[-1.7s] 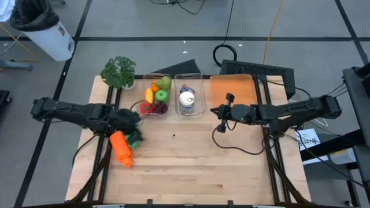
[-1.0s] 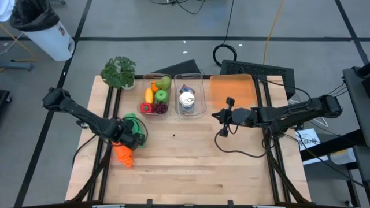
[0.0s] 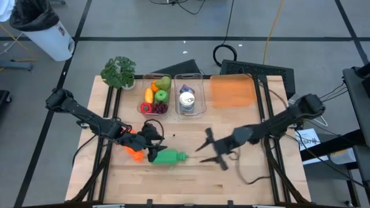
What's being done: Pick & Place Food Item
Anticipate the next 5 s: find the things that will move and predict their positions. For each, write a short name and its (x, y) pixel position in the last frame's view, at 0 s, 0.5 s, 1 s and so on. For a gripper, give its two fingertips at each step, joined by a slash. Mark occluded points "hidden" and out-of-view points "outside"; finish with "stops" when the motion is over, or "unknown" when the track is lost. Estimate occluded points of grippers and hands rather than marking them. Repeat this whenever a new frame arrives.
green bottle: (167, 157) (169, 152) (170, 147) (184, 130) (208, 104) (220, 94) (231, 85) (231, 81) (232, 83) (232, 84) (228, 87)
robot's left gripper: (165, 139)/(168, 147) (166, 138)/(168, 146) (166, 138)/(168, 147) (167, 134)/(169, 144) (168, 113)/(171, 123) (168, 108)/(171, 117) stops
robot's right gripper: (204, 156)/(201, 149) (172, 167)/(170, 150) (171, 155)/(169, 140) (178, 149)/(176, 137) (215, 104)/(219, 94) (236, 89)/(238, 79) (241, 83)/(239, 73) (238, 83)/(237, 72) (235, 82)/(242, 72) (230, 90)/(238, 81) (227, 91)/(235, 84)

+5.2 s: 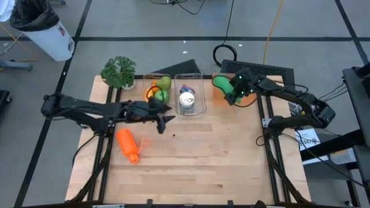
green bottle: (227, 88) (236, 88) stops
orange bottle: (127, 146) (129, 144) (128, 145) (128, 145) (130, 145) (145, 149) (164, 154) (167, 155) (162, 155) (167, 159) (166, 159)
robot's left gripper: (169, 109)/(172, 117) (192, 100)/(193, 108) (193, 100)/(195, 109) (141, 122)/(145, 128) (114, 136)/(123, 138) (132, 143)/(140, 144) (161, 137)/(166, 142) (165, 136)/(168, 142) (148, 143)/(155, 146) (162, 141)/(168, 146) (166, 134)/(171, 140)
robot's right gripper: (224, 94)/(232, 87) (233, 93)/(241, 83) (233, 88)/(244, 81) (223, 91)/(228, 82) (217, 115)/(216, 101) (219, 121)/(215, 106) (222, 134)/(216, 117) (193, 149)/(190, 132) (184, 154)/(181, 138) (187, 158)/(183, 143) (180, 170)/(179, 154)

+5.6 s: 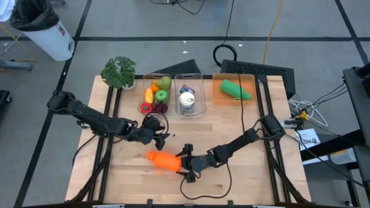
orange bottle: (164, 161) (164, 153) (166, 142) (189, 124) (212, 105) (230, 90) stops
robot's left gripper: (166, 128)/(170, 135) (166, 128)/(171, 134) (159, 121)/(160, 129) (155, 114)/(156, 125) (155, 114)/(156, 125) (155, 114)/(156, 125) (155, 114)/(156, 125) (155, 114)/(156, 125) (144, 104)/(145, 115) (144, 109)/(144, 118) (140, 105)/(140, 113)
robot's right gripper: (175, 174)/(175, 158) (173, 165)/(174, 152) (175, 155)/(176, 143) (200, 126)/(204, 114) (228, 104)/(235, 95) (231, 99)/(238, 90) (234, 98)/(237, 88) (232, 97)/(240, 87) (231, 89)/(241, 81) (234, 104)/(238, 94) (234, 111)/(235, 99)

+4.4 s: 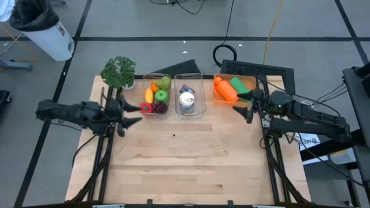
robot's left gripper: (140, 104)/(140, 114) (141, 106)/(141, 114) (143, 109)/(144, 117) stops
robot's right gripper: (235, 102)/(240, 91) (234, 110)/(236, 98) (231, 116)/(232, 104) (231, 119)/(231, 107) (235, 119)/(235, 106) (232, 122)/(232, 109) stops

